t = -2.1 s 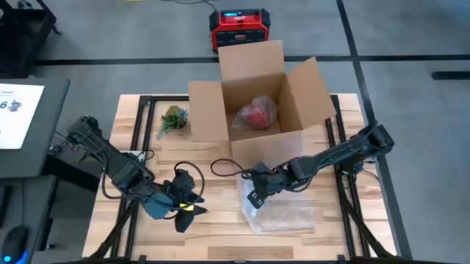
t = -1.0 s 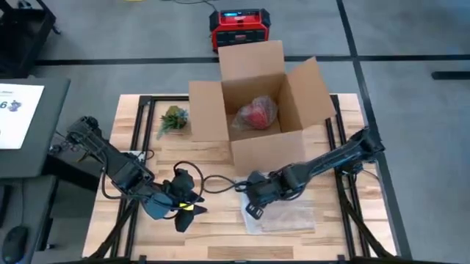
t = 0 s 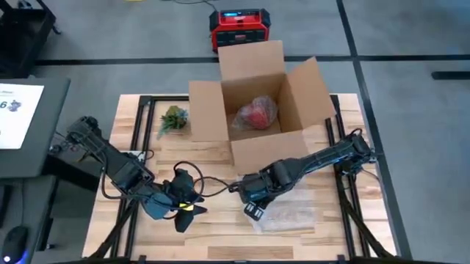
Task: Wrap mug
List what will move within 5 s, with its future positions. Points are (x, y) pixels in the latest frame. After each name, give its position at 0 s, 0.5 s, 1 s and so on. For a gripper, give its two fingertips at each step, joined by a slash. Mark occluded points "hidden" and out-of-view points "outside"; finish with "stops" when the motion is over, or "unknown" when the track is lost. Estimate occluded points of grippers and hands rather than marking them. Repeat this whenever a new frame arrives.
light blue mug: hidden (257, 208) (258, 209) (260, 211) (264, 216) hidden (263, 214) (266, 217) (269, 218) (272, 219) (275, 220)
clear bubble wrap sheet: (279, 204) (280, 204) (280, 204) (281, 204) (281, 203) (282, 204) (282, 205) (283, 205) (285, 206) (287, 207) (289, 207)
left gripper: (208, 210)/(205, 200) (207, 212)/(205, 201) (208, 215)/(206, 204) (207, 220)/(206, 209) (206, 223)/(205, 212) (207, 221)/(206, 210) (208, 221)/(206, 210) stops
right gripper: (256, 210)/(252, 201) (250, 214)/(246, 206) (256, 216)/(251, 207) (259, 219)/(254, 209) (263, 223)/(258, 213) (267, 222)/(261, 212) (268, 218)/(264, 207) (263, 215)/(259, 207) (264, 217)/(261, 209) (268, 219)/(264, 212) (272, 222)/(267, 214)

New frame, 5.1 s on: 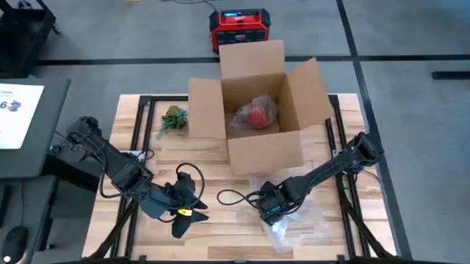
light blue mug: (276, 221) (268, 219) (259, 217) (250, 216) (254, 216) (255, 214) stops
clear bubble wrap sheet: (289, 208) (282, 209) (275, 211) (267, 213) (269, 215) (269, 216) (268, 216) (267, 216) stops
left gripper: (209, 218)/(208, 207) (209, 216)/(206, 206) (208, 214)/(205, 205) (207, 212)/(203, 204) (207, 213)/(203, 205) (206, 214)/(203, 206) (206, 214)/(203, 207) (206, 213)/(202, 206) (209, 208)/(205, 203) (223, 200)/(219, 195) (232, 207)/(229, 201)
right gripper: (272, 222)/(268, 215) (264, 221)/(259, 214) (255, 220)/(250, 212) (246, 219)/(242, 211) (257, 221)/(252, 211) (272, 226)/(269, 214) (290, 232)/(289, 219) (299, 234)/(299, 220) (294, 231)/(295, 217) (289, 233)/(290, 220) (281, 227)/(280, 215)

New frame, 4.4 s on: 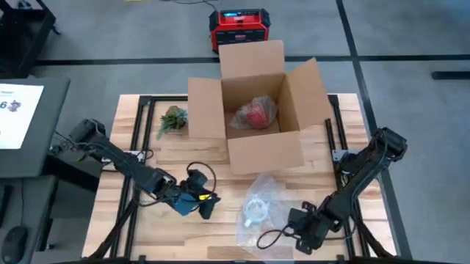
clear bubble wrap sheet: (267, 216) (264, 215) (262, 214) (259, 213) (259, 213) (254, 208) (255, 207) (256, 206) (262, 205) (270, 204) (276, 203)
left gripper: (221, 199)/(217, 194) (230, 205)/(227, 200) (239, 212)/(238, 205) (248, 219)/(248, 210) (253, 221)/(253, 212) (249, 221)/(250, 211) (249, 219)/(250, 210) (250, 217)/(250, 209) (251, 218)/(251, 209) (253, 219)/(253, 209) (246, 219)/(248, 210)
right gripper: (291, 235)/(292, 221) (283, 228)/(282, 216) (275, 221)/(273, 211) (267, 215)/(264, 206) (266, 213)/(263, 205) (262, 206)/(260, 199) (262, 204)/(259, 198) (261, 202)/(258, 196) (275, 200)/(273, 193) (293, 199)/(293, 189) (290, 195)/(289, 188)

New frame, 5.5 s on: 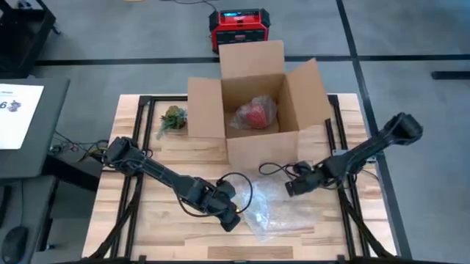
light blue mug: (255, 211) (255, 211) (255, 211) (255, 211) (251, 209) (234, 214) (235, 213) (236, 213) (236, 213) (237, 213) (230, 211)
clear bubble wrap sheet: (277, 203) (277, 203) (276, 204) (275, 205) (270, 207) (263, 209) (263, 209) (263, 209) (263, 209) (263, 209) (258, 208)
left gripper: (239, 219)/(241, 210) (239, 220)/(241, 212) (242, 219)/(244, 211) (246, 218)/(248, 210) (248, 213)/(249, 205) (234, 216)/(238, 208) (228, 230)/(228, 221) (222, 233)/(222, 225) (226, 224)/(223, 218) (239, 215)/(237, 210) (238, 216)/(238, 210)
right gripper: (288, 191)/(286, 185) (295, 188)/(294, 182) (289, 195)/(288, 191) (282, 202)/(283, 199) (280, 202)/(281, 199) (285, 204)/(286, 202) (285, 204)/(286, 202) (284, 205)/(285, 203) stops

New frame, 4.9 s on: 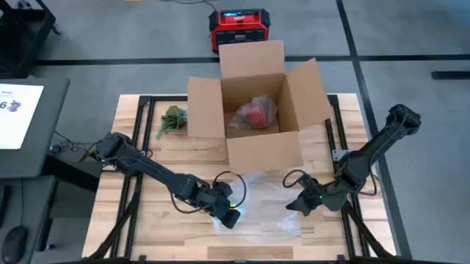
light blue mug: (228, 212) (237, 210) (246, 207) (247, 207) (242, 206) hidden hidden hidden hidden hidden hidden
left gripper: (236, 216)/(236, 210) (246, 215)/(246, 209) (256, 213)/(257, 207) (257, 214)/(259, 208) (250, 212)/(252, 206) (250, 213)/(253, 207) (254, 220)/(257, 213) (259, 226)/(262, 219) (259, 221)/(262, 216) (253, 220)/(258, 215) (253, 221)/(259, 216)
right gripper: (286, 208)/(286, 206) (281, 212)/(281, 210) (276, 216)/(276, 213) (275, 216)/(276, 214) (271, 217)/(271, 215) (263, 223)/(264, 221) (266, 225)/(267, 223) (269, 228)/(270, 225) (270, 230)/(271, 228) stops

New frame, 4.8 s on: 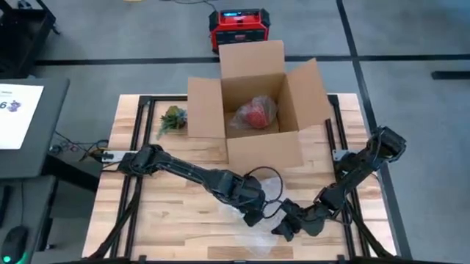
left gripper: (251, 221)/(257, 216) (255, 221)/(261, 217) (258, 222)/(264, 217) (255, 226)/(261, 221) (256, 227)/(261, 221) (257, 221)/(263, 217) (256, 218)/(262, 215) (257, 219)/(263, 215) (261, 219)/(266, 215) (264, 220)/(269, 216) (256, 219)/(262, 215)

